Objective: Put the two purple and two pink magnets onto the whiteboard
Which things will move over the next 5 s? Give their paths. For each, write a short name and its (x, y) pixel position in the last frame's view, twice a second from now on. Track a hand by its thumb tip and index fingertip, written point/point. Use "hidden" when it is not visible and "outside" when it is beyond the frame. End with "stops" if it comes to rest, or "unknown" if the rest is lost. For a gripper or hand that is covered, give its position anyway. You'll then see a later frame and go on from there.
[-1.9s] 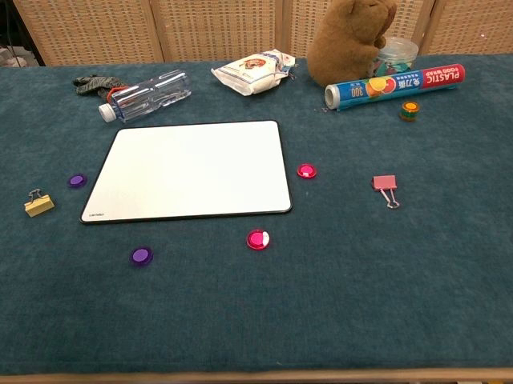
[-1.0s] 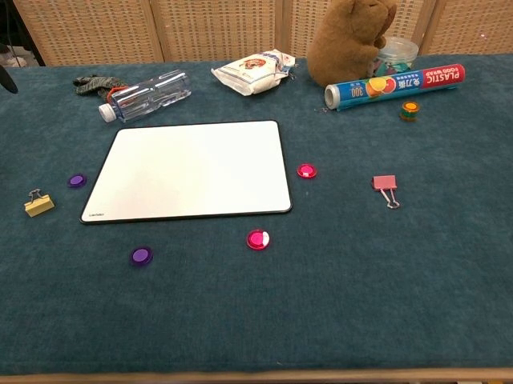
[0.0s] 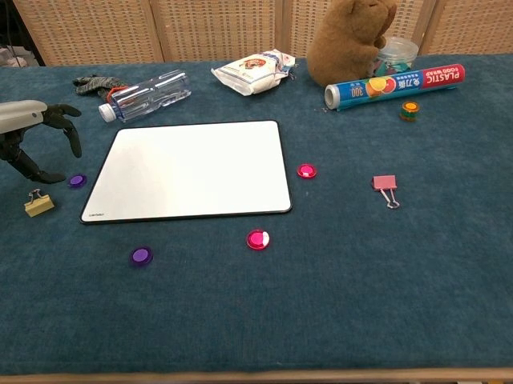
purple round magnet: (77, 181) (77, 181) (77, 181) (76, 180) (73, 178) (97, 133) (127, 133) (131, 159) stops
left robot hand: (64, 178)/(79, 156) (69, 181)/(83, 160) (75, 188)/(87, 169) (77, 189)/(87, 171) (75, 188)/(83, 172) (99, 143)/(107, 127) (130, 142)/(136, 126) (125, 160)/(135, 145) (127, 152)/(143, 126) (120, 186)/(154, 153) (108, 238)/(148, 206)

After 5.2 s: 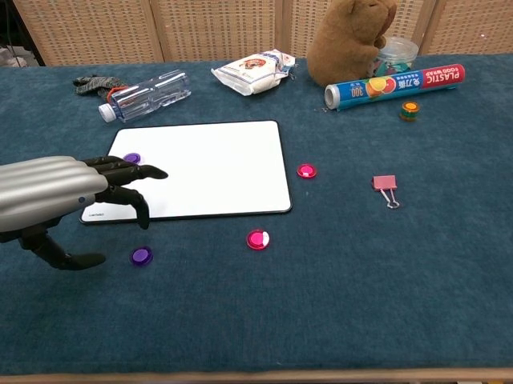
purple round magnet: (141, 256) (141, 256) (141, 256) (135, 249) (127, 234) (127, 185) (135, 181) (127, 182) stops
left robot hand: (103, 258)/(145, 227) (119, 269)/(156, 238) (127, 274)/(163, 248) (128, 264)/(150, 245) (123, 249)/(141, 232) (128, 197)/(139, 181) (136, 192)/(146, 177) (129, 192)/(138, 177) (105, 177)/(133, 117) (30, 158)/(58, 62) outside

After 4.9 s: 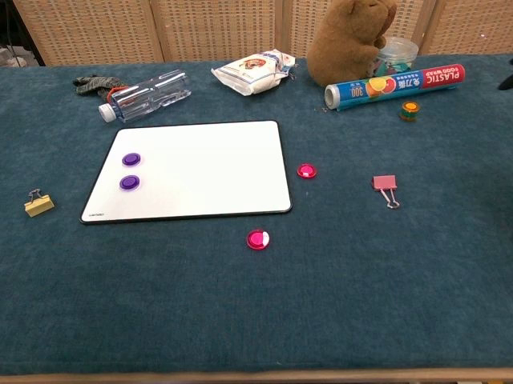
pink round magnet: (306, 170) (306, 170) (306, 170) (306, 170) (306, 170) (306, 170) (307, 171) (308, 171) (292, 157) (243, 134) (234, 150)
right robot hand: (511, 144)/(500, 88) (391, 159)/(360, 105) (327, 169)/(302, 130) (314, 179)/(296, 148) (311, 183)/(297, 155) (313, 182)/(301, 158) (312, 184)/(304, 163) (312, 182)/(307, 163) (295, 168)/(291, 148) (246, 145)/(244, 126) (236, 149)/(232, 138)

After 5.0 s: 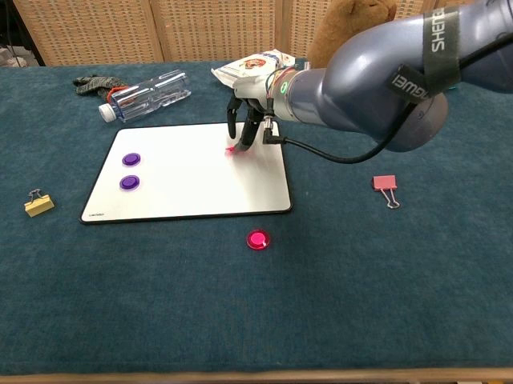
left robot hand: outside outside outside (0, 164)/(44, 62) (57, 190)/(126, 82) (151, 222)/(219, 149) (206, 242)/(257, 199) (228, 251)/(271, 215) (237, 253)/(277, 221) (241, 256)/(277, 226) (242, 257)/(271, 232)
right robot hand: (236, 149)/(232, 138) (242, 122)/(231, 107) (394, 38)/(379, 32) outside outside outside outside outside outside outside outside

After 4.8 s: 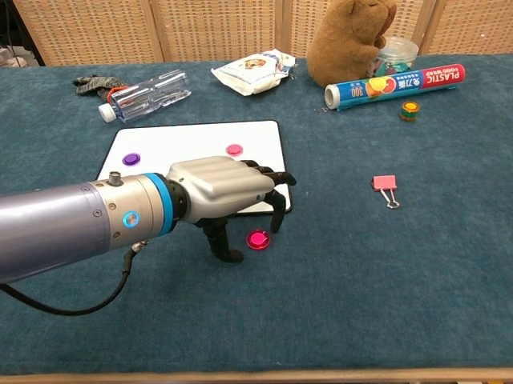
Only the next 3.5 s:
pink round magnet: (257, 239) (252, 242) (246, 222) (242, 181) (241, 166) (238, 166) (237, 166) (238, 170)
left robot hand: (241, 258)/(274, 231) (243, 257)/(266, 234) (241, 235)/(257, 215) (239, 194)/(252, 175) (239, 178)/(249, 160) (236, 177)/(245, 160) (236, 178)/(245, 162) (233, 178)/(258, 146)

